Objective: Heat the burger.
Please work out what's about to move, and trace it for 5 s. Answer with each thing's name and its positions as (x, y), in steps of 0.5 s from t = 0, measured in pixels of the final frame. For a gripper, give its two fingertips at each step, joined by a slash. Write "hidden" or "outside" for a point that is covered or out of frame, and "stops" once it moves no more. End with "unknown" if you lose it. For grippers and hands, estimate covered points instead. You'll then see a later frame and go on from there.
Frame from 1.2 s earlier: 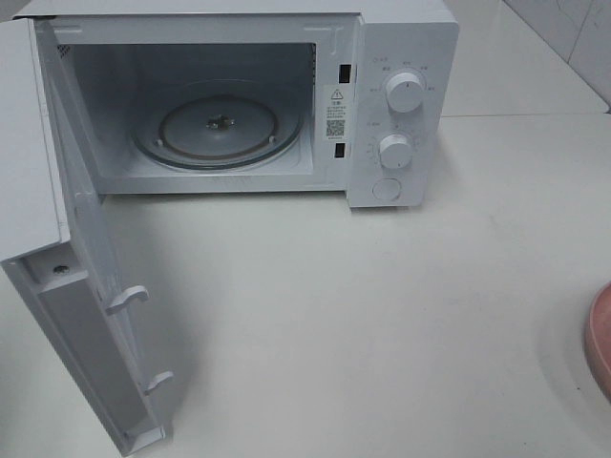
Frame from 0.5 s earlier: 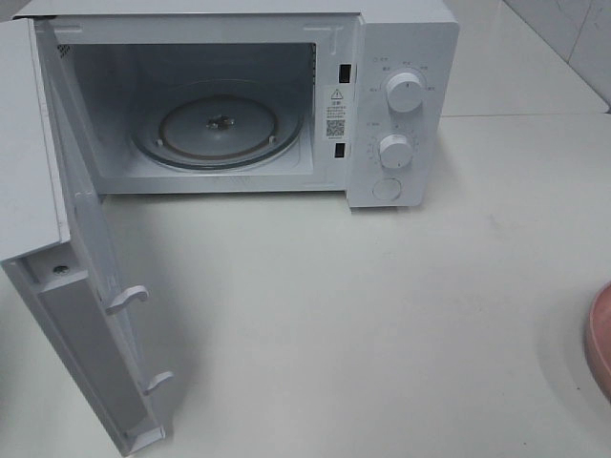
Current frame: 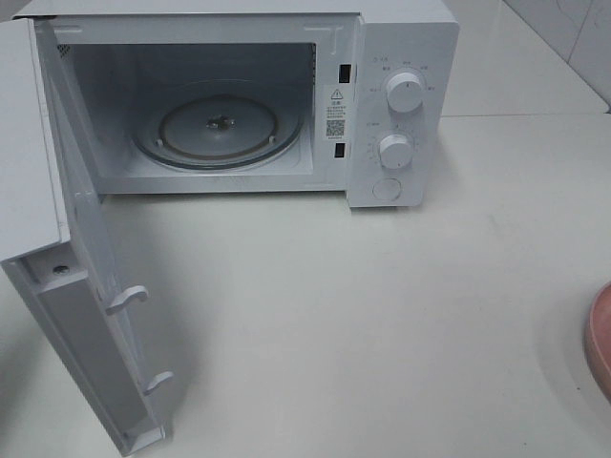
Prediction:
white microwave door: (71, 229) (71, 229) (82, 227) (146, 193) (177, 165) (191, 143) (193, 125) (195, 116) stops
black robot gripper: outside outside (26, 189)/(26, 249) (98, 181)/(91, 239) (176, 157)/(186, 198) (231, 134)/(258, 165) (270, 110)/(314, 137) (294, 106)/(343, 131) (296, 122)/(337, 144) (340, 194)/(347, 229) outside

